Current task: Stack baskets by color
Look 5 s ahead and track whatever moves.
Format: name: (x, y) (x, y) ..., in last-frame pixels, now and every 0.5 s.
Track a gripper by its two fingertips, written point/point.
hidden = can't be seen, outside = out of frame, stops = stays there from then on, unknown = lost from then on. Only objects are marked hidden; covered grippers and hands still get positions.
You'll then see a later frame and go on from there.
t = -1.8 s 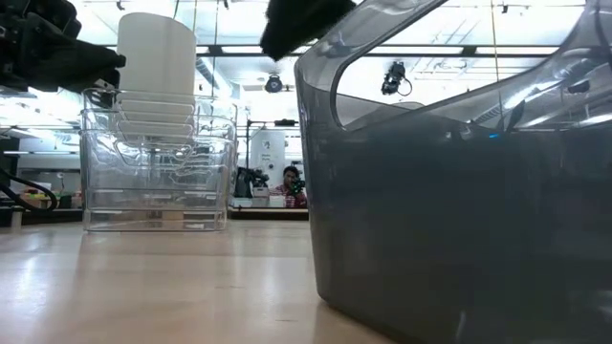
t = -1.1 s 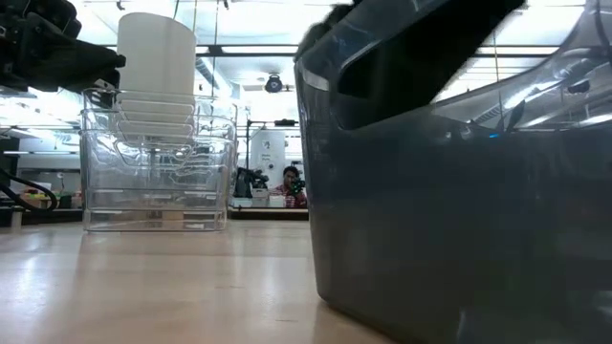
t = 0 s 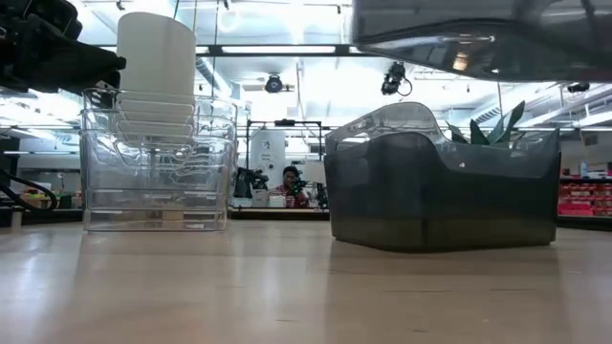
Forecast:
smoky gray plastic basket: (488, 24) (460, 57) (448, 82) (447, 101) (448, 120) (453, 137) (455, 143) stops
nested dark gray baskets: (443, 184) (443, 184) (443, 184) (445, 184) (447, 183) (453, 183) stops
robot's right gripper: outside (377, 41)/(377, 41) (368, 98)/(367, 98) (359, 110)/(358, 110) (354, 105)/(351, 107) (373, 126)/(365, 130) (377, 103)/(372, 109) (366, 85)/(362, 91) (394, 54)/(391, 61) outside outside

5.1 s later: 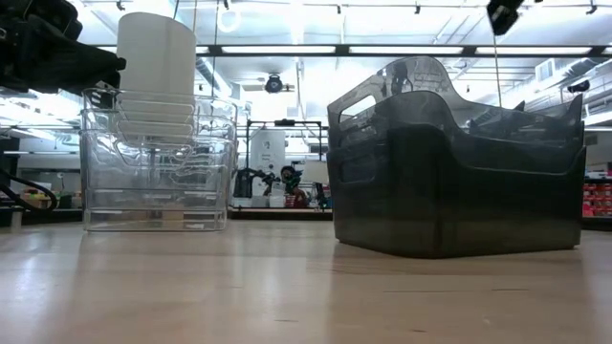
robot's right gripper: outside outside outside outside outside outside outside (487, 13)/(487, 13) (477, 37)/(477, 37) stops

